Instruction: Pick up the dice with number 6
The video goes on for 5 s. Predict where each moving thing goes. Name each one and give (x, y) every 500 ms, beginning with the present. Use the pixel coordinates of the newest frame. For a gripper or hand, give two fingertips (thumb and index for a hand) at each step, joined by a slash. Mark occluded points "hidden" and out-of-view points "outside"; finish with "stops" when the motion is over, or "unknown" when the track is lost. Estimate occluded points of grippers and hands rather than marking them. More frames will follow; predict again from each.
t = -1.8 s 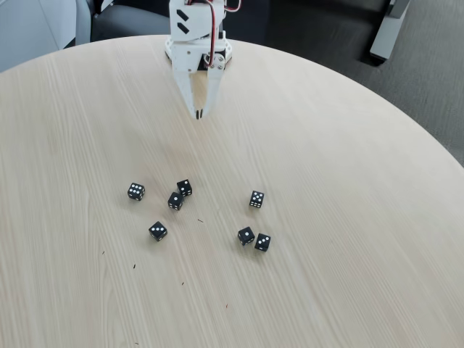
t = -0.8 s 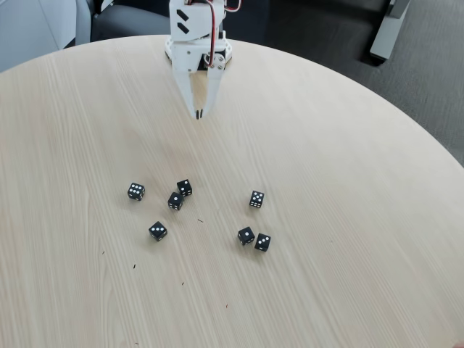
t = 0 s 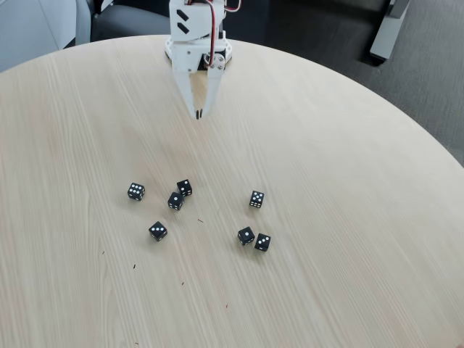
black die with white pips: (136, 191) (136, 191) (136, 191) (136, 191) (136, 191) (136, 191) (136, 191) (136, 191) (135, 188) (134, 182) (132, 177)
white robot gripper: (196, 118)/(202, 117) (197, 131)/(214, 138) (198, 144)/(225, 159) (158, 155)/(178, 182) (132, 163)/(143, 193) (131, 169)/(140, 202) (134, 174)/(142, 204) (134, 177)/(141, 205) (133, 176)/(136, 200) (132, 175)/(134, 192) (131, 172)/(133, 187)
human hand: outside outside (444, 347)/(423, 346) (445, 339)/(415, 310) (440, 320)/(411, 283) (432, 322)/(403, 287) (433, 327)/(402, 289) (434, 326)/(406, 287) (432, 329)/(411, 290) (427, 325)/(414, 286) (421, 320)/(418, 293)

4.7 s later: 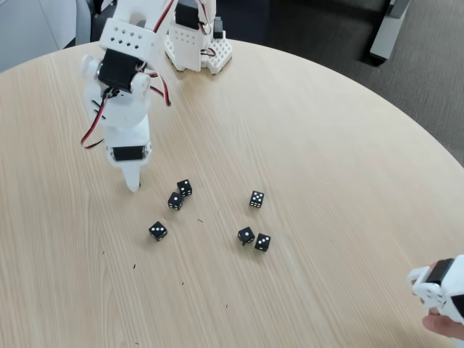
black die with white pips: (133, 181) (131, 174) hidden (182, 118) (214, 68) (213, 107) (211, 121) (209, 113) stops
white robot gripper: (132, 175)/(133, 191) (130, 170)/(132, 183) (133, 171)/(134, 183) (175, 120)/(191, 125) (203, 75)/(226, 71) (203, 113)/(224, 111) (202, 125)/(221, 125) (201, 118)/(218, 117) stops
human hand: (424, 322)/(413, 283) (418, 319)/(420, 299) (423, 343)/(425, 297) outside outside outside outside outside outside outside outside

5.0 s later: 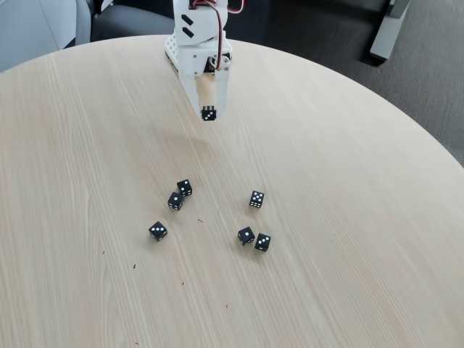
white robot gripper: (201, 118)/(218, 117) (201, 118)/(218, 117) (201, 118)/(218, 117) (199, 118)/(217, 117) (196, 118)/(214, 117) (193, 118)/(211, 117) stops

